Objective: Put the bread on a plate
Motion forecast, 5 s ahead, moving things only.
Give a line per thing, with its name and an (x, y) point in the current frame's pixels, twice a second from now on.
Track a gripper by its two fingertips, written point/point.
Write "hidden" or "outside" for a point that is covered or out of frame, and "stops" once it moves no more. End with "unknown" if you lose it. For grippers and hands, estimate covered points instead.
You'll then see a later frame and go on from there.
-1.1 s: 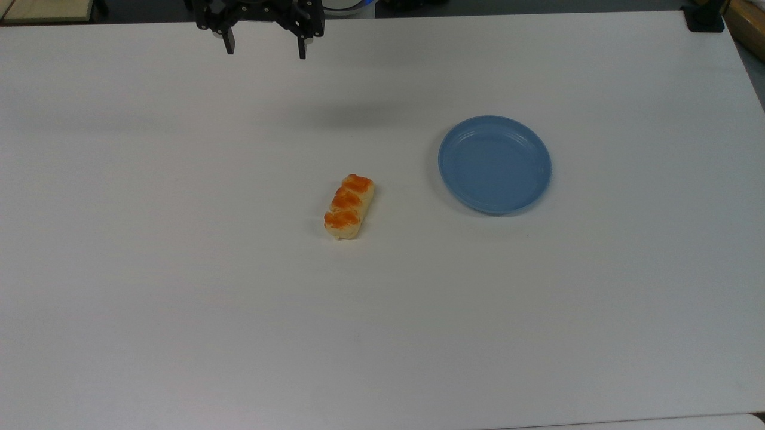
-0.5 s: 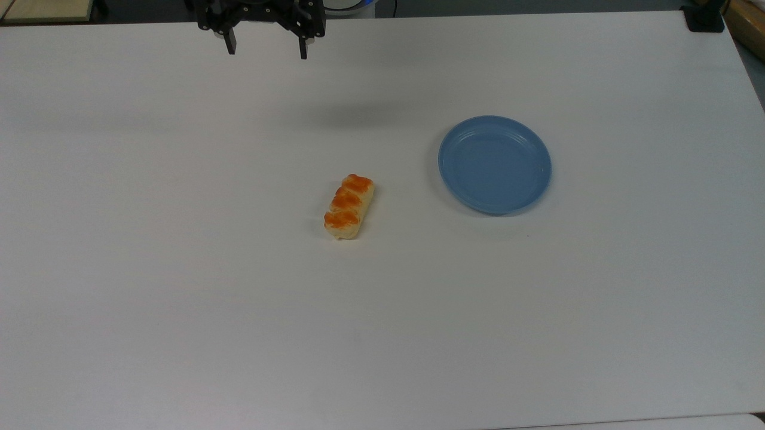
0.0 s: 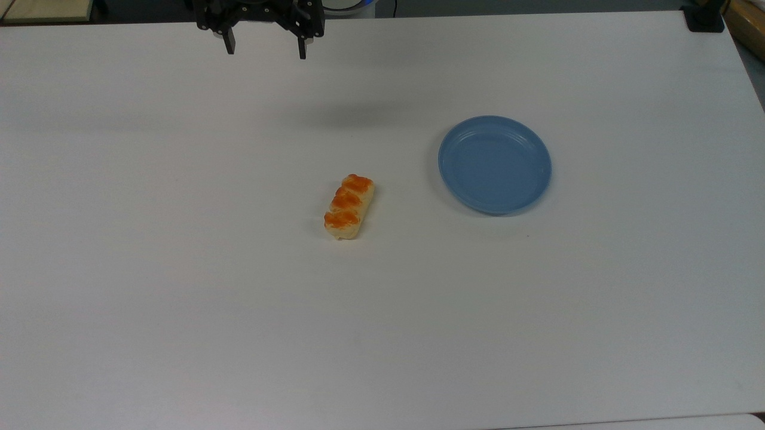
golden bread roll: (349, 207) (349, 207) (349, 207) (349, 207) (349, 207) (353, 207) (350, 208) (376, 202) (426, 189) (485, 174) (496, 177)
gripper: (236, 58)/(300, 61) (245, 60)/(308, 64) (271, 99)/(328, 115) (310, 154)/(361, 173) (323, 190)/(371, 208) (329, 202)/(375, 218) (338, 209)/(374, 221) (349, 214)/(364, 219) (407, 195)/(422, 198) (481, 175)/(497, 177) (490, 171)/(515, 174)

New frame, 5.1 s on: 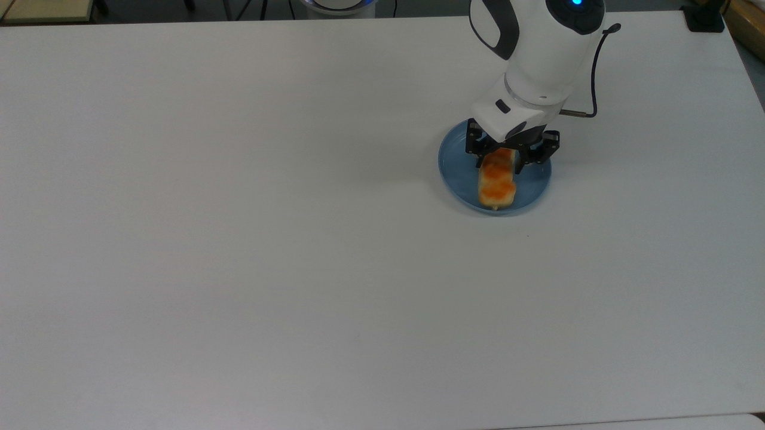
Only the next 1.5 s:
gripper: (487, 169)/(520, 174) (472, 154)/(523, 162) (393, 101)/(452, 110) (260, 74)/(323, 82)

